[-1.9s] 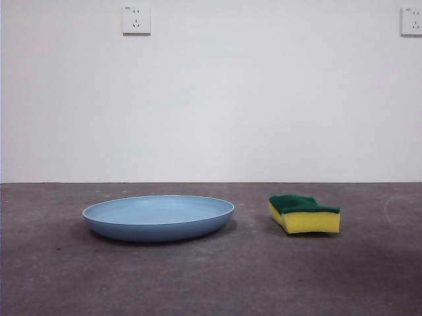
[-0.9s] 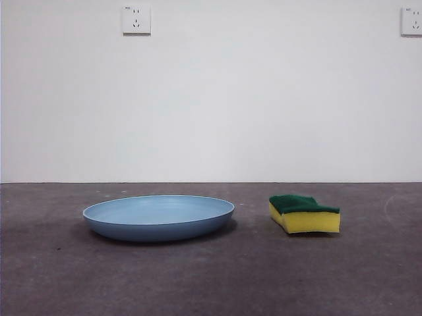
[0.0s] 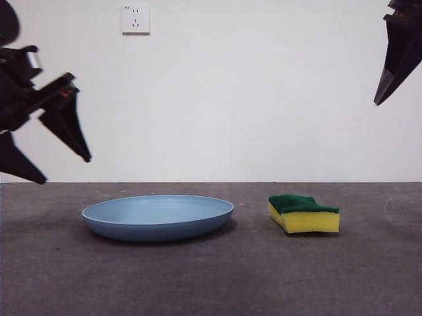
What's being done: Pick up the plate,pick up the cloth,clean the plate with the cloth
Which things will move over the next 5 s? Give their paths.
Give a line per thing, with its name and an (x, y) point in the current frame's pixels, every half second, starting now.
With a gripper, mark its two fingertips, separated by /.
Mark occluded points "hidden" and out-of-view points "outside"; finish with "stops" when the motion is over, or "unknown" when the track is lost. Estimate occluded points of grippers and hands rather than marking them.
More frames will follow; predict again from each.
blue plate: (158, 218) (158, 218) (160, 214) (157, 118) (139, 51) (135, 42) (140, 134) (188, 152) (219, 152) (230, 142) (240, 127)
yellow and green sponge: (304, 215) (304, 215) (304, 215) (304, 215) (304, 215) (302, 217) (287, 120) (224, 139) (226, 148) (242, 139) (234, 122)
left gripper: (45, 181)/(89, 160) (70, 219)/(113, 206) (96, 213)/(103, 212) (95, 113)/(101, 112) (75, 48)/(81, 46) (71, 39)/(76, 37) (79, 118)/(85, 117) (121, 131)/(127, 129) (147, 131)/(153, 130) (157, 123)/(163, 122) (166, 114)/(171, 113)
right gripper: (375, 102)/(378, 105) (384, 109)/(388, 113) (383, 110)/(388, 113) (327, 116)/(355, 128) (289, 181)/(318, 185) (297, 210)/(309, 211) (289, 111)/(296, 113) (225, 128)/(233, 130) (224, 140)/(233, 141) (241, 131)/(250, 132) (234, 115)/(243, 117)

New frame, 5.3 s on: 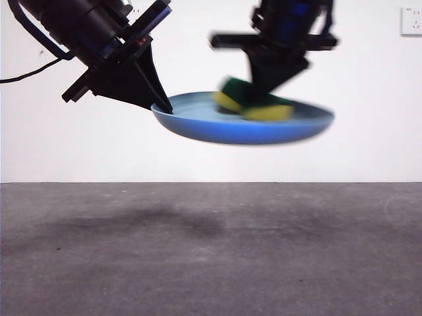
blue plate: (242, 118) (159, 200) (149, 219) stops
yellow and green sponge: (253, 101) (248, 45) (305, 44) (303, 158) (304, 209) (307, 216) stops
left gripper: (166, 114)/(171, 112) (102, 174)/(108, 174) (82, 198)/(107, 203) (86, 84)/(130, 76) (84, 48)/(129, 34) (84, 50)/(113, 42) (65, 40)/(71, 37) (27, 50)/(32, 46) outside outside outside
right gripper: (251, 99)/(258, 100) (251, 39)/(258, 41) (306, 38)/(315, 39) (302, 152)/(310, 153) (287, 197)/(319, 200) (292, 138)/(323, 141) (331, 67)/(334, 69) (361, 70)/(365, 74) (369, 65)/(373, 70) stops

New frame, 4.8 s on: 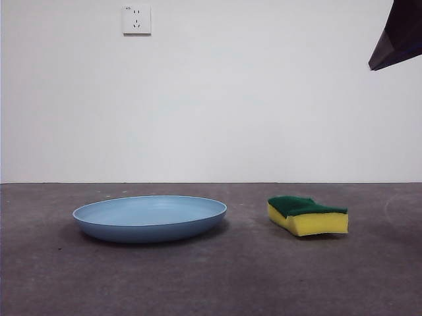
right gripper: (369, 65)/(373, 70) (370, 65)/(374, 69) (400, 33)/(404, 38) outside outside outside outside outside outside outside outside

